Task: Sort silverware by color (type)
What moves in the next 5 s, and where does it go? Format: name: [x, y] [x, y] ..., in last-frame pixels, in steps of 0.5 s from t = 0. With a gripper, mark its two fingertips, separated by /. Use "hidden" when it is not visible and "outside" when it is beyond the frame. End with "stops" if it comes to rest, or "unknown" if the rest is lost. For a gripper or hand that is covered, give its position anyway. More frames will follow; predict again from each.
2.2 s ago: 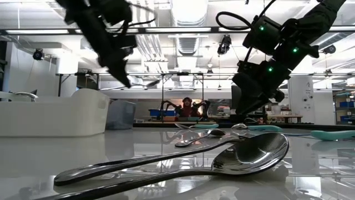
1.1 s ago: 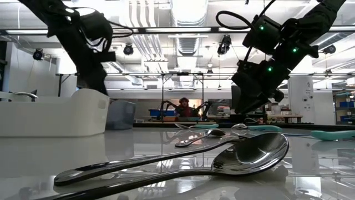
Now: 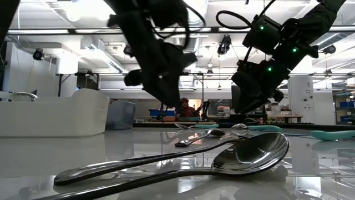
silver spoon: [201, 137] [201, 137] [201, 137] [201, 137] [201, 137] [199, 138] [191, 127] [165, 94] [126, 73] [105, 80] hidden
robot's left gripper: [173, 107]/[178, 106] [163, 124]/[171, 125] [164, 123]/[172, 123] [176, 132]/[185, 132] [200, 129]/[210, 130] [199, 135]/[209, 138] [200, 140]/[201, 140] [176, 82]/[176, 82] [119, 77]/[119, 77] [106, 85]/[106, 86] [111, 90]/[110, 92]

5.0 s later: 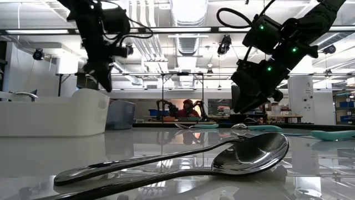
teal-handled spoon: [257, 128] [257, 128] [257, 128] [257, 128] [257, 128] [256, 128] [256, 128] [255, 126] [248, 117] [219, 88] [199, 68]
robot's left gripper: [111, 90]/[110, 92] [138, 79]/[140, 76] [164, 69]/[166, 66] [181, 55]/[183, 51] [187, 38]/[188, 33] [190, 23]/[192, 18] [191, 23]/[192, 19] [190, 25]/[191, 21] [185, 41]/[186, 37] [177, 69]/[179, 66] [169, 51]/[170, 46]
robot's right gripper: [236, 112]/[241, 112] [235, 112]/[241, 112] [235, 112]/[240, 112] [236, 113]/[240, 113] [241, 116]/[245, 115] [251, 122]/[257, 123] [258, 126]/[264, 126] [261, 131]/[264, 130] [254, 119]/[256, 119] [219, 89]/[220, 90] [194, 64]/[195, 66]

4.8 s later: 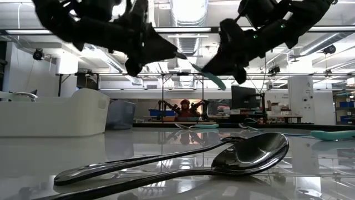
teal-handled spoon: [201, 71] [196, 63] [191, 54] [187, 44] [186, 46] [173, 56] [102, 56] [58, 77] [25, 92] [12, 97] [12, 97]
robot's left gripper: [176, 55]/[177, 50] [169, 46]/[170, 42] [182, 33]/[184, 29] [184, 34]/[185, 30] [186, 33]/[186, 32] [180, 41]/[180, 41] [127, 48]/[127, 48] [76, 83]/[76, 83] [73, 82]/[73, 81] [126, 54]/[127, 49] [147, 36]/[148, 30]
robot's right gripper: [202, 72]/[203, 74] [191, 62]/[191, 64] [190, 57]/[190, 58] [188, 49]/[188, 51] [187, 51]/[188, 53] [199, 50]/[200, 55] [209, 57]/[209, 62] [212, 69]/[214, 72] [241, 99]/[245, 98] [254, 111]/[261, 111] [248, 130]/[254, 131]

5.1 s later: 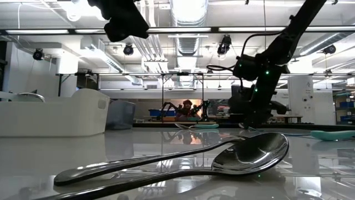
shiny steel spoon: [258, 130] [253, 129] [244, 111] [235, 92] [237, 74] [233, 74] [228, 70] [228, 71] [227, 73] hidden hidden
robot's left gripper: [147, 37]/[148, 31] [150, 38]/[150, 32] [184, 60]/[186, 55] [216, 56]/[220, 52] [200, 62]/[204, 60] [203, 57]/[209, 54] [202, 55]/[208, 51] [207, 54]/[207, 54] [204, 53]/[204, 53] [190, 36]/[190, 36] outside
robot's right gripper: [248, 133]/[254, 133] [249, 138]/[250, 138] [231, 106]/[231, 106] [227, 89]/[228, 89] [232, 74]/[232, 74] [222, 70]/[222, 70] [217, 64]/[218, 64] [218, 65]/[219, 64] [231, 58]/[233, 57] [235, 56]/[237, 56] [235, 57]/[237, 59]

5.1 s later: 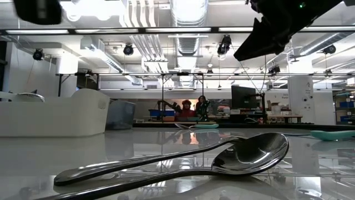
robot's left gripper: outside outside outside outside outside [77, 67]/[67, 62] [140, 94]/[139, 91] [148, 89]/[147, 85] [188, 75]/[191, 71] [214, 91]/[225, 86] [219, 132]/[232, 132]
robot's right gripper: [235, 58]/[238, 60] [241, 69]/[243, 71] [249, 85]/[251, 85] [250, 86]/[252, 87] [249, 86]/[252, 86] [253, 89]/[256, 92] [257, 94]/[261, 97] [265, 102]/[264, 106] [256, 116]/[255, 120] [277, 95]/[273, 104] [302, 84]/[294, 97]

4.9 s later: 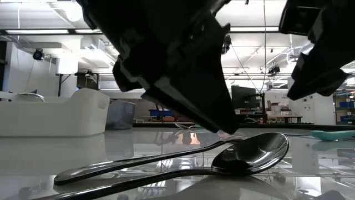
silver fork: [153, 159] [148, 156] [155, 151] [138, 119] [114, 81] [100, 74] [93, 78] hidden hidden hidden hidden
robot's left gripper: [220, 127]/[233, 127] [201, 145]/[213, 147] [200, 156]/[201, 157] [190, 102]/[190, 102] [132, 75]/[132, 75] [105, 71]/[105, 71] [100, 78]/[100, 78] [107, 99]/[107, 99] [115, 102]/[117, 103] [159, 89]/[162, 88] [200, 102]/[203, 102]
robot's right gripper: [295, 85]/[289, 97] [310, 82]/[301, 95] [310, 82]/[300, 94] [313, 86]/[300, 96] [303, 88]/[291, 95] [290, 89]/[281, 94] [262, 83]/[261, 85] [249, 95]/[251, 95] [253, 99]/[255, 97] [262, 101]/[265, 98] [287, 116]/[289, 111]

